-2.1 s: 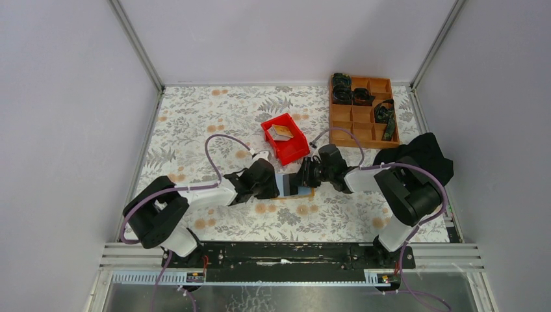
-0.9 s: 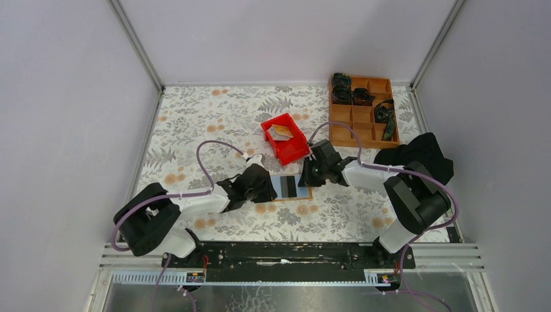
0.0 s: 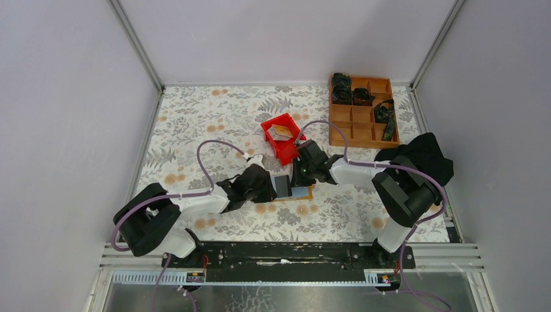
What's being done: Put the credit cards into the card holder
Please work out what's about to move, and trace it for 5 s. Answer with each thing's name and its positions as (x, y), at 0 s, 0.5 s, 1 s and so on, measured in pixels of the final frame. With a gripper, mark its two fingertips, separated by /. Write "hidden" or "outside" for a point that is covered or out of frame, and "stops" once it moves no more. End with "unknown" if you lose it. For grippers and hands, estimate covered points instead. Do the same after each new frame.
robot's left gripper: (271, 195)/(277, 195) (271, 195)/(277, 195) (271, 195)/(276, 194) (271, 194)/(277, 194) (273, 193)/(277, 193) (269, 193)/(278, 192) (264, 192)/(275, 191) (263, 187)/(275, 185) stops
robot's right gripper: (292, 185)/(292, 185) (289, 185)/(289, 185) (289, 187)/(289, 187) (287, 185)/(288, 185) (290, 185)/(296, 184) (283, 160)/(290, 157) (276, 130)/(288, 127) (273, 129)/(284, 126) (271, 132)/(280, 130) stops

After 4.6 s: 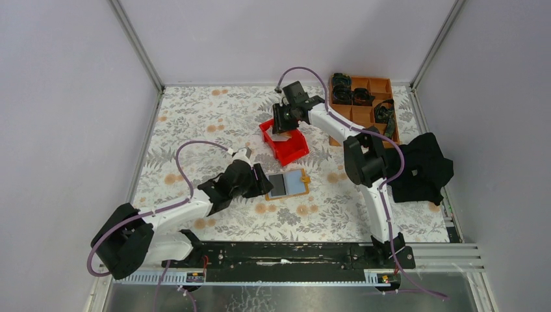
robot's left gripper: (261, 187)/(273, 185) (261, 189)/(272, 187) (261, 189)/(272, 187) (261, 189)/(272, 187) (260, 188)/(271, 185) (258, 188)/(269, 185) (249, 169)/(256, 165) (262, 159)/(264, 156) (264, 156)/(266, 153) stops
robot's right gripper: (273, 133)/(279, 132) (273, 133)/(277, 133) (269, 136)/(272, 136) (266, 137)/(270, 136) (267, 137)/(269, 137) (264, 135)/(270, 133) (265, 135)/(273, 133) (268, 138)/(275, 136) (266, 138)/(274, 136) (267, 136)/(271, 135) (266, 136)/(269, 135)

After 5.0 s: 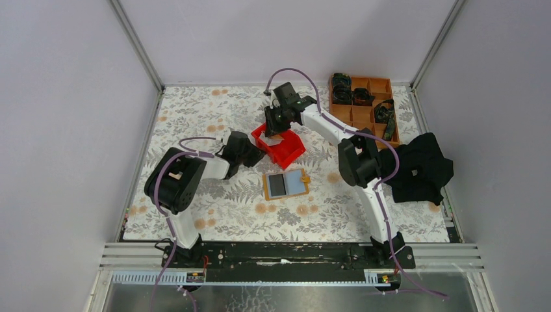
gold card with black stripe: (275, 136) (275, 135) (274, 133) (278, 132) (283, 130) (289, 127) (291, 149) (284, 168) (277, 187) stops
robot's left gripper: (261, 153)/(263, 150) (260, 152)/(262, 149) (260, 149)/(262, 146) (260, 149)/(262, 146) (255, 147)/(259, 141) (250, 145)/(257, 139) (266, 156)/(273, 154) (273, 170)/(276, 171) (273, 177)/(274, 178) (274, 181)/(275, 182) (275, 183)/(275, 183)
robot's right gripper: (266, 136)/(269, 135) (266, 132)/(268, 132) (275, 126)/(276, 126) (282, 124)/(282, 124) (288, 127)/(288, 127) (290, 115)/(290, 115) (297, 148)/(297, 148) (292, 178)/(292, 178) (284, 178)/(284, 178) (282, 174)/(282, 174) (282, 174)/(282, 174)

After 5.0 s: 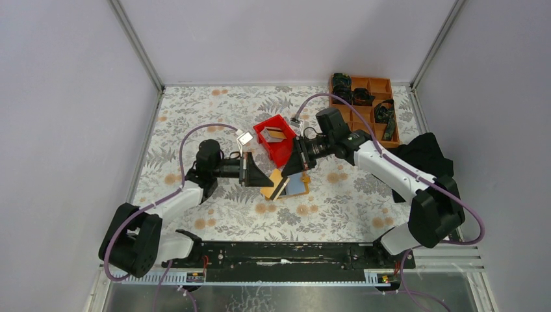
robot's right gripper: (282, 174)/(282, 174) (290, 166)/(296, 165) (309, 167)/(309, 167) (308, 168)/(308, 168) (299, 175)/(299, 175) (299, 179)/(299, 179) stops

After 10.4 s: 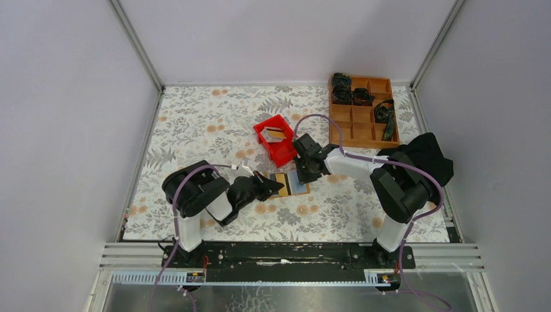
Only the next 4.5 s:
robot's left gripper: (282, 182)/(282, 182) (285, 182)/(285, 182) (284, 179)/(284, 179) (284, 179)/(284, 179) (285, 178)/(285, 178) (285, 178)/(285, 178) (287, 178)/(287, 178) (290, 178)/(290, 178) (290, 179)/(294, 176) (288, 177)/(295, 174)
robot's right gripper: (302, 182)/(302, 182) (302, 182)/(302, 182) (302, 182)/(302, 182) (301, 181)/(304, 181) (308, 180)/(312, 179) (312, 180)/(313, 179) stops

